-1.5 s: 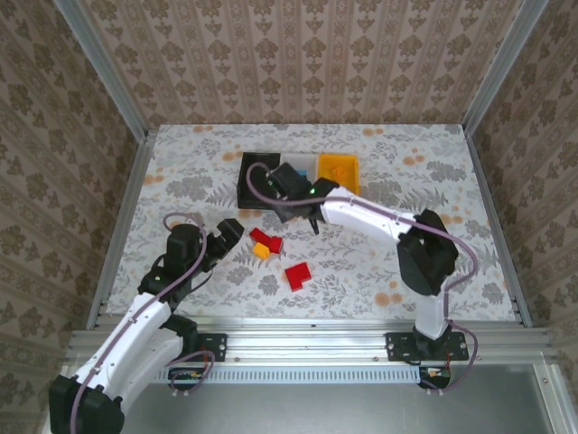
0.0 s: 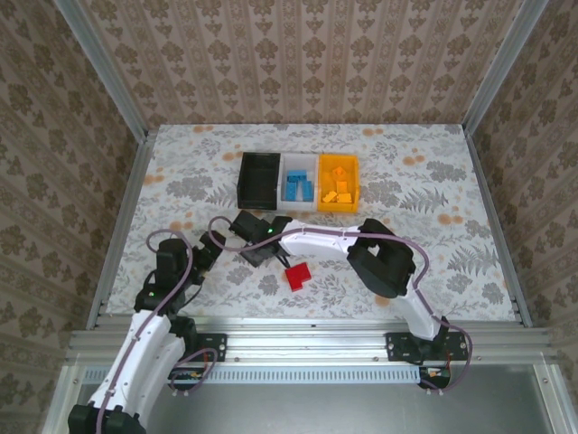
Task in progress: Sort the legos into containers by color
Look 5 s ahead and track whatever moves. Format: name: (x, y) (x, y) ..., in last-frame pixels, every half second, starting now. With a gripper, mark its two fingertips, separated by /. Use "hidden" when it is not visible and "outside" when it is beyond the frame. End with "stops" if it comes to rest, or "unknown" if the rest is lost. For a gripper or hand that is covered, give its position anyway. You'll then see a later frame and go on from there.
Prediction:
robot's right gripper: (253, 254)/(265, 240) (255, 252)/(262, 243) (260, 250)/(266, 243) (258, 239)/(265, 233) (251, 261)/(261, 252) (247, 269)/(261, 256) (253, 263)/(269, 246) (248, 256)/(262, 242) (250, 263)/(261, 252) (253, 262)/(259, 255) (281, 202)/(289, 197)

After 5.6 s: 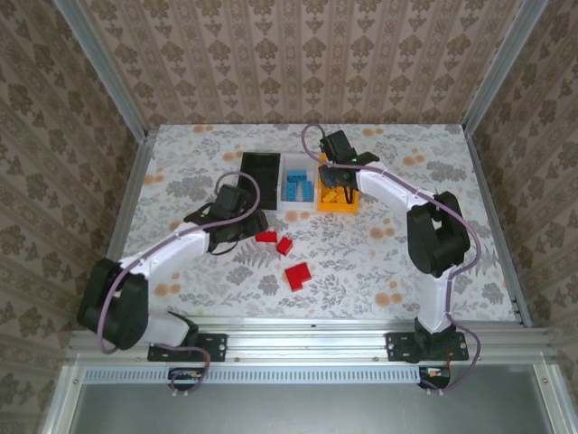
long red lego brick: (266, 236) (266, 236) (266, 236) hidden hidden hidden (259, 181) (260, 178) stops
robot's left gripper: (243, 230)/(261, 224) (250, 230)/(275, 228) (251, 236)/(276, 236) (254, 236)/(274, 235) (254, 219)/(273, 219) (246, 169)/(265, 168) (246, 175)/(269, 175) (260, 203)/(288, 208) (272, 247)/(300, 261) (272, 243)/(290, 251) (277, 245)/(286, 249)
robot's right gripper: (330, 176)/(339, 173) (329, 178)/(347, 174) (322, 187)/(343, 181) (323, 188)/(343, 182) (321, 189)/(341, 183) (322, 193)/(342, 187) (319, 194)/(339, 188) (326, 200)/(347, 195) (333, 223)/(364, 218) (328, 221)/(358, 217) (325, 222)/(355, 218)

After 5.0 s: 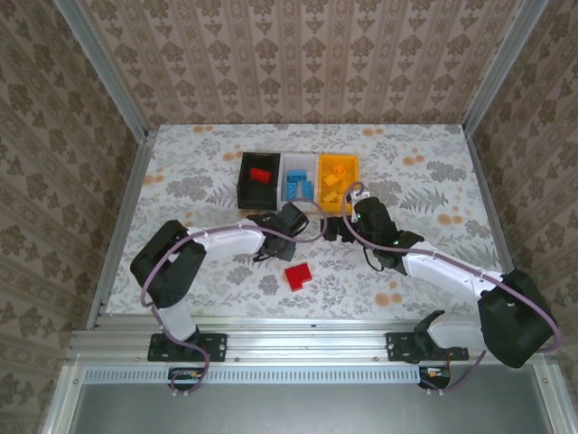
long red lego brick: (294, 278) (294, 278) (294, 278) (294, 278) (294, 278) (294, 278) hidden hidden (285, 262) stops
robot's left gripper: (276, 245)/(286, 249) (245, 176)/(255, 176) (249, 177)/(263, 179) (251, 181)/(276, 184) (259, 262)/(292, 264) (275, 275)/(307, 276) (278, 287)/(306, 290) (271, 288)/(296, 289) (249, 278)/(275, 275) (257, 260)/(284, 265) (263, 265)/(282, 271)
robot's right gripper: (325, 222)/(355, 218) (325, 222)/(354, 217) (327, 226)/(356, 222) (327, 225)/(356, 221) (331, 222)/(361, 220) stops

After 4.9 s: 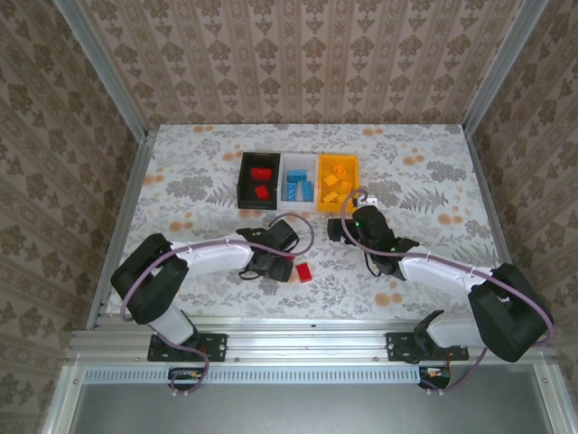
long red lego brick: (285, 262) (285, 259) (285, 258) (285, 256) hidden hidden (252, 182) stops
small red lego brick: (303, 272) (303, 272) (303, 272) (303, 272) (303, 272) (303, 272) (303, 272) (303, 272) (303, 273) (303, 273) (275, 218)
robot's left gripper: (262, 266)/(282, 273) (267, 262)/(282, 269) (268, 261)/(282, 268) (273, 261)/(281, 266) (274, 239)/(282, 243) (251, 168)/(259, 170) (244, 174)/(267, 178) (276, 246)/(308, 249) (291, 271)/(313, 268) (296, 270)/(305, 269) (254, 179)/(262, 177)

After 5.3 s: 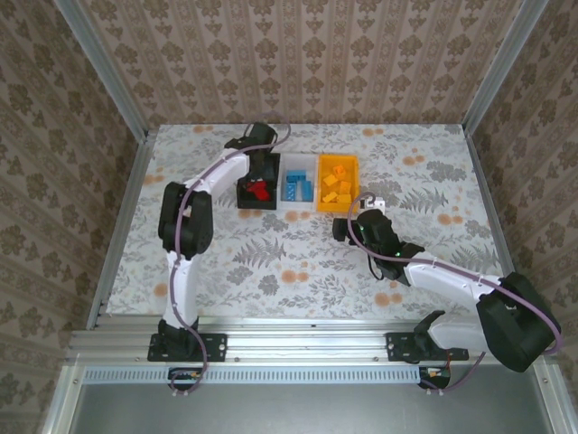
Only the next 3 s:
robot's left gripper: (250, 178)/(266, 176) (229, 168)/(263, 166) (179, 219)/(213, 210) (158, 223)/(190, 215) (167, 206)/(198, 202) stops
robot's right gripper: (340, 221)/(371, 222) (341, 219)/(373, 219) (318, 215)/(350, 207) (351, 198)/(385, 192) (390, 207)/(424, 207) (394, 195)/(426, 198) (392, 197)/(424, 199)

